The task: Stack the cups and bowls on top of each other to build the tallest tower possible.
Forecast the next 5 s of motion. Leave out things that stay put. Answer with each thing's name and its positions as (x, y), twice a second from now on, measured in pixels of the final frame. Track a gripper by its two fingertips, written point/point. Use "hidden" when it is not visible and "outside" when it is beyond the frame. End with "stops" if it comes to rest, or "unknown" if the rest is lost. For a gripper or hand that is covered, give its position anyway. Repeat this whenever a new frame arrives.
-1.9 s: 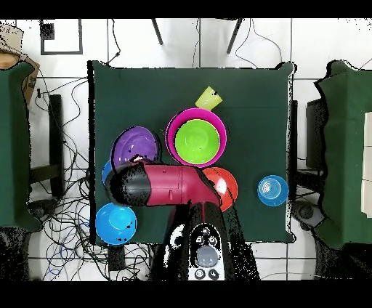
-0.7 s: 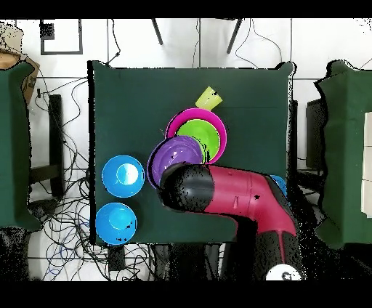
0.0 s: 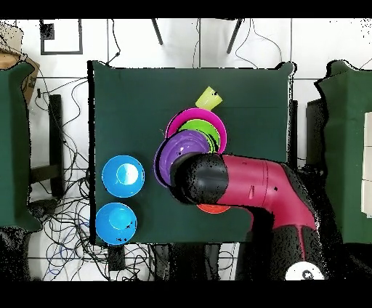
purple bowl: (183, 158) (188, 155) (205, 149) (217, 156) hidden hidden hidden hidden hidden (219, 164) (224, 167)
gripper: (207, 172)/(207, 172) (212, 168)/(212, 168) (228, 160)/(228, 160) (241, 165)/(241, 165) (245, 171)/(245, 171) (241, 170)/(241, 170) (240, 167)/(240, 167) (246, 164)/(246, 164) (249, 164)/(249, 164) (250, 169)/(250, 169) (250, 172)/(250, 172)

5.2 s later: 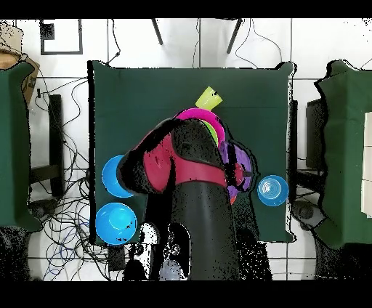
purple bowl: (227, 169) (227, 174) (223, 177) (219, 178) (222, 177) (224, 178) (219, 177) hidden (218, 177) (216, 175) (211, 176)
gripper: (250, 173)/(250, 173) (249, 177)/(249, 177) (244, 182)/(244, 182) (241, 184)/(241, 184) (246, 186)/(246, 186) (250, 188)/(250, 188) (248, 188)/(248, 188) (245, 190)/(245, 190) (244, 194)/(244, 194) (242, 187)/(242, 187) (236, 183)/(236, 183)

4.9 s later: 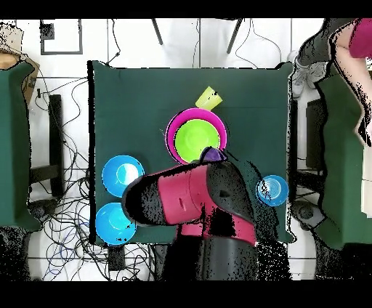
purple bowl: (212, 175) (207, 178) hidden hidden (207, 177) (211, 175) (216, 176) (219, 177) (219, 179) stops
gripper: (237, 183)/(237, 183) (231, 183)/(231, 183) (229, 187)/(229, 187) (231, 188)/(231, 188) (234, 183)/(234, 183) (234, 178)/(234, 178) (236, 176)/(236, 176) (241, 180)/(241, 180) (240, 181)/(240, 181) (238, 182)/(238, 182) (235, 181)/(235, 181)

